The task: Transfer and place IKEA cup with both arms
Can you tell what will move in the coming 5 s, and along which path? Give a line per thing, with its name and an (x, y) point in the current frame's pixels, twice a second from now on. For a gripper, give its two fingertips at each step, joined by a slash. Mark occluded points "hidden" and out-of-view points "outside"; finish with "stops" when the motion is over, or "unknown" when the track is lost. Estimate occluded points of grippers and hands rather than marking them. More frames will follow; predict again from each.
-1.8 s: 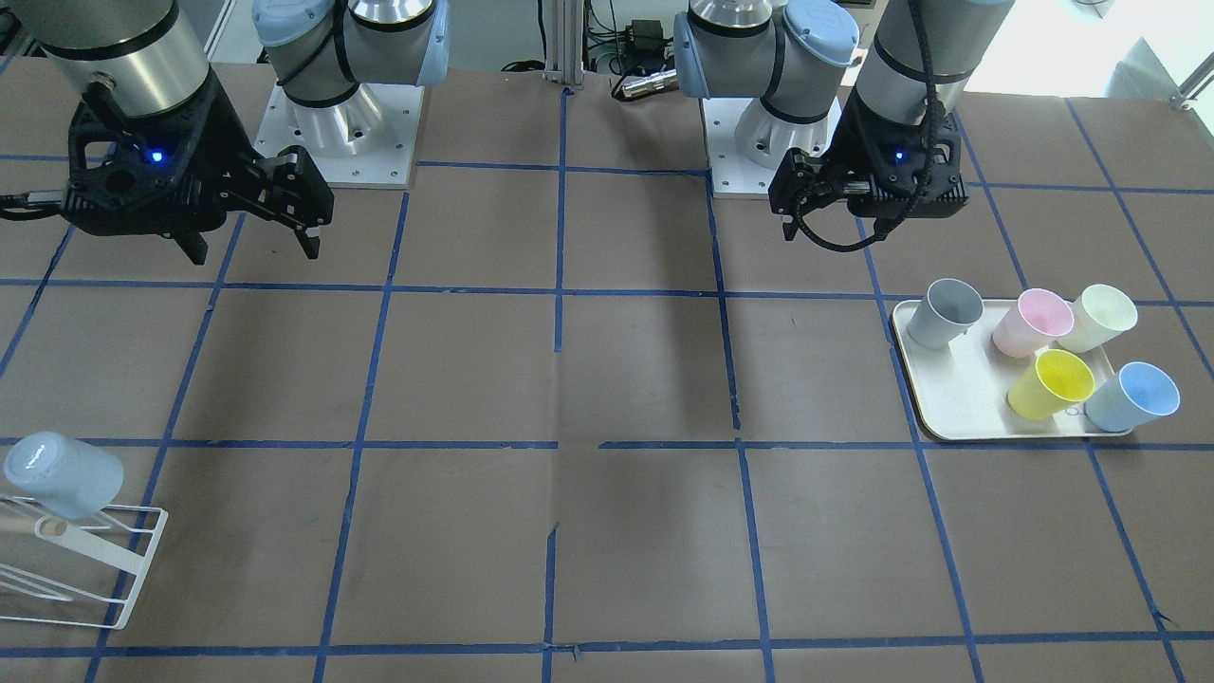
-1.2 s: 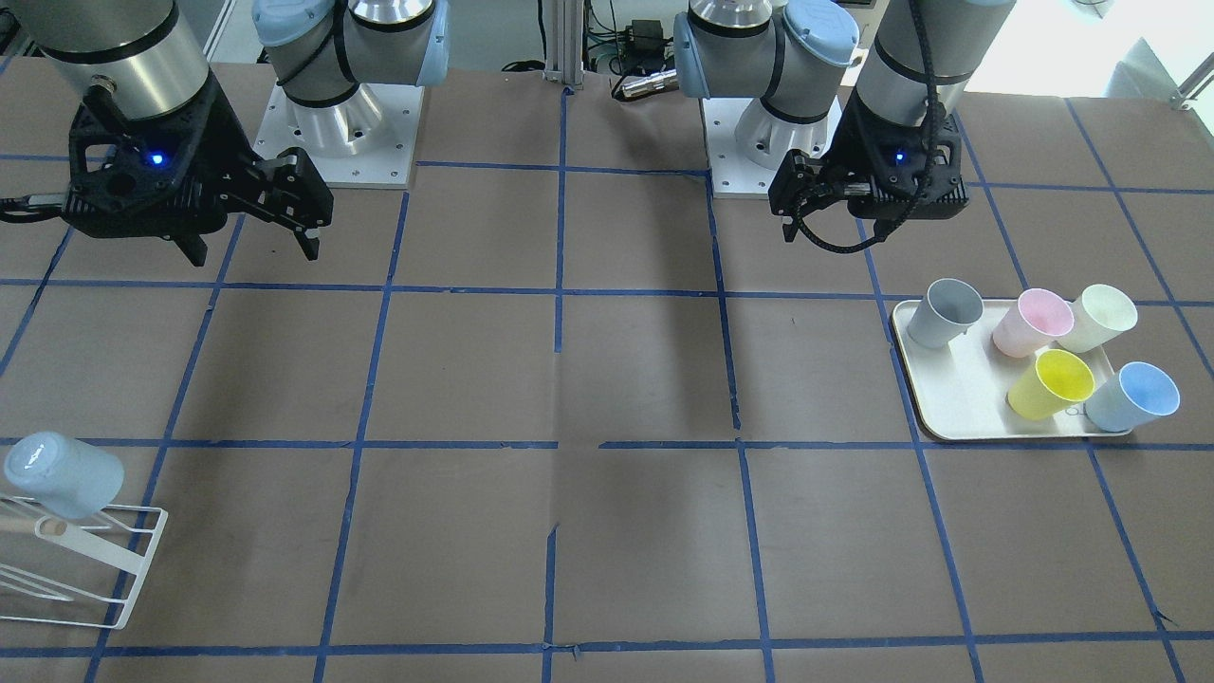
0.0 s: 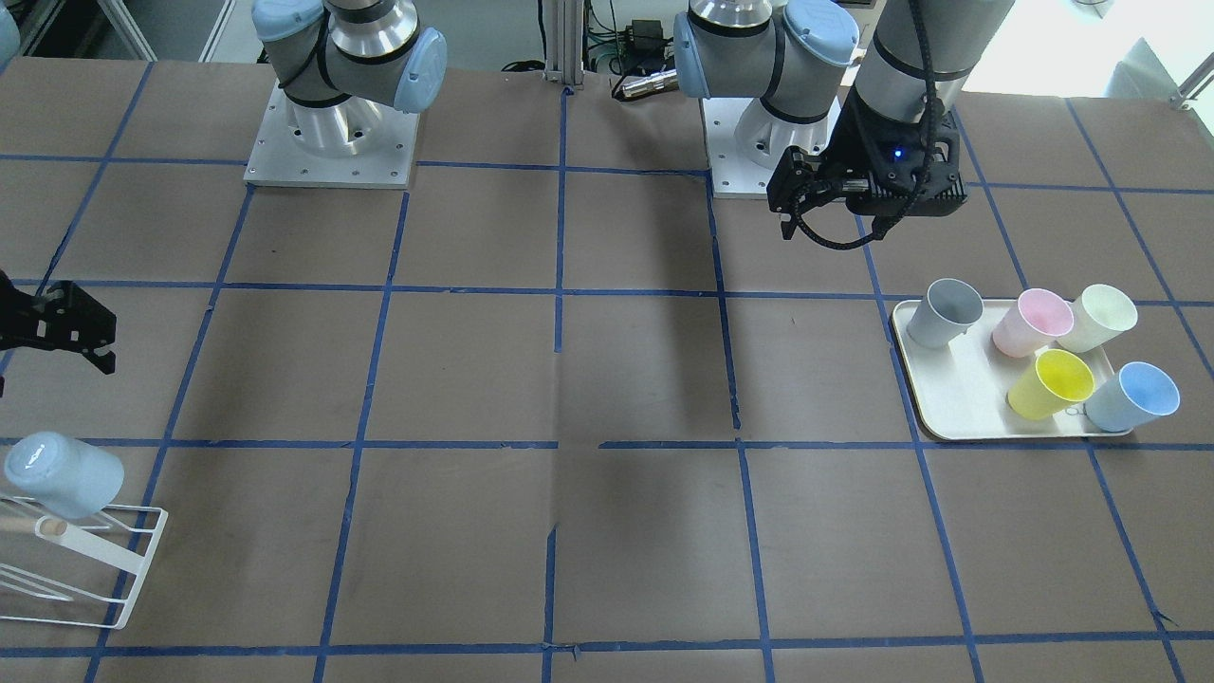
light blue cup: (64, 472) (64, 472) (64, 473) (64, 476) (64, 479) (57, 467) (44, 444) (104, 387) (201, 311) (299, 236) (380, 189)
robot's left gripper: (871, 234)/(789, 234) (876, 231)/(793, 232) (881, 233)/(797, 235) (879, 237)/(796, 239) (879, 237)/(796, 238) (880, 237)/(797, 238) (880, 246)/(797, 247) (881, 248)/(799, 250) (858, 251)/(777, 246) (779, 254)/(716, 229) (701, 232)/(676, 193)
robot's right gripper: (111, 363)/(9, 384) (96, 407)/outside (98, 435)/(4, 457) (106, 450)/(15, 472) (108, 457)/(19, 479) (91, 463)/(27, 479) (70, 443)/(2, 460) (79, 346)/(7, 364) (216, 282)/(168, 310) (317, 215)/(298, 246) (361, 162)/(362, 197)

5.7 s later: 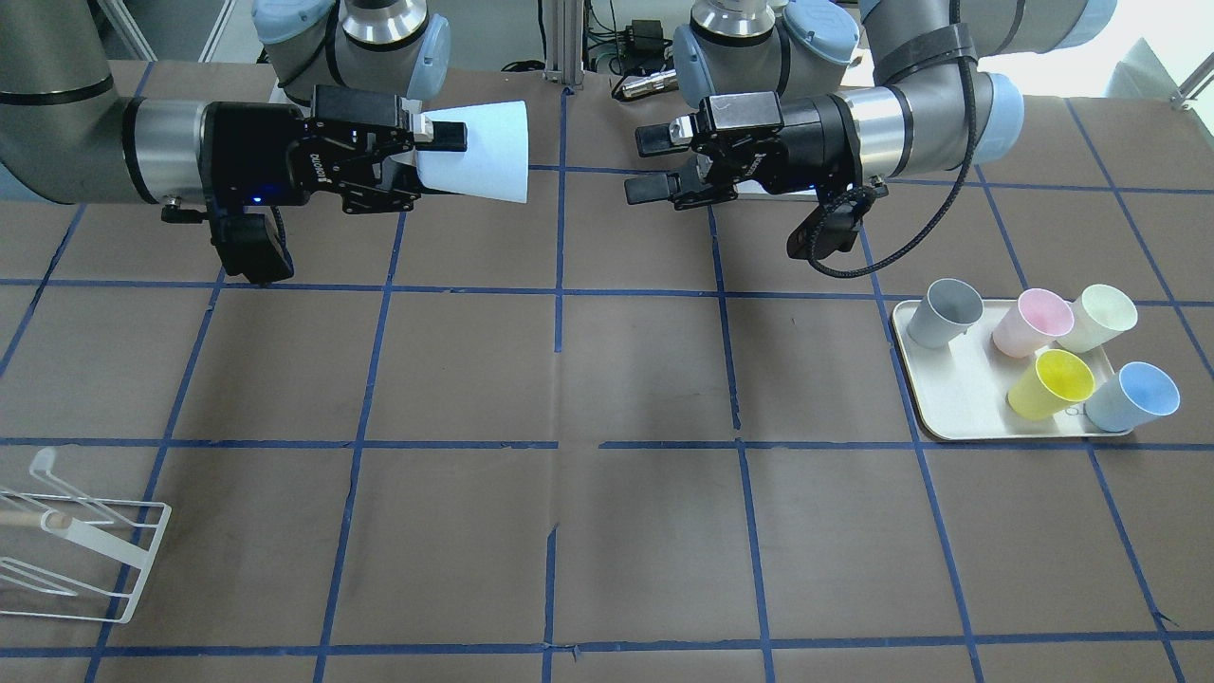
light blue cup: (472, 152) (509, 139) (547, 127) (576, 117) (581, 116) (586, 114) (607, 122) (679, 182) (751, 241) (914, 282) (947, 314)
robot's left gripper: (624, 190)/(634, 144) (603, 141)/(615, 84) (593, 118)/(602, 47) (584, 110)/(590, 47) (576, 96)/(579, 58) (576, 93)/(578, 63) (587, 87)/(587, 85) (618, 138)/(618, 136) (737, 233)/(736, 232) (886, 277)/(884, 276) (979, 328)/(977, 328)
robot's right gripper: (465, 138)/(464, 177) (508, 134)/(506, 174) (544, 119)/(538, 161) (573, 101)/(564, 143) (578, 92)/(566, 142) (568, 87)/(555, 148) (487, 131)/(484, 187) (431, 125)/(421, 183) (407, 148)/(368, 200) (393, 206)/(323, 243) (387, 267)/(296, 285)

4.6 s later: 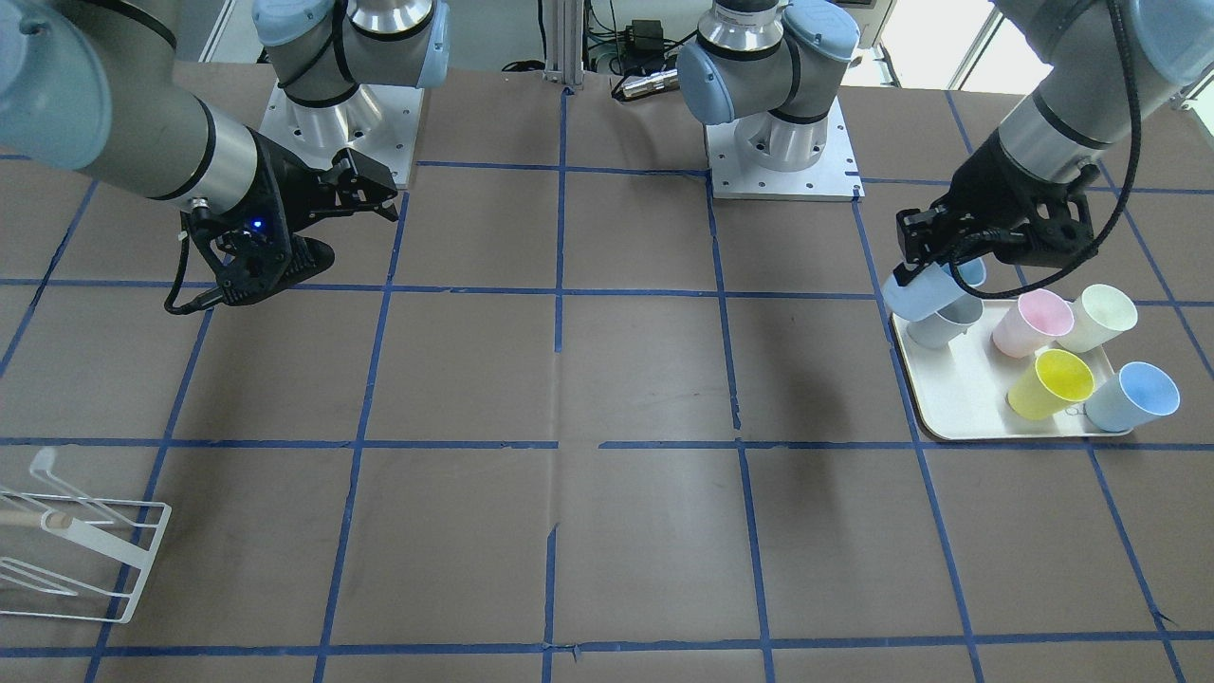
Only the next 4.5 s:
light blue cup: (931, 286) (948, 318) (965, 349) (982, 380) (975, 382) stops
robot's left gripper: (901, 281)/(899, 281) (983, 334)/(981, 334) (985, 373)/(983, 373) (964, 381)/(962, 381) (954, 382)/(952, 382) (969, 385)/(938, 383) (1021, 363)/(946, 359) (973, 282)/(892, 279) (866, 202)/(783, 196) (850, 182)/(766, 174)
robot's right gripper: (392, 212)/(319, 247) (388, 272)/(296, 287) (367, 286)/(266, 291) (339, 284)/(239, 279) (338, 282)/(238, 277) (334, 279)/(234, 274) stops

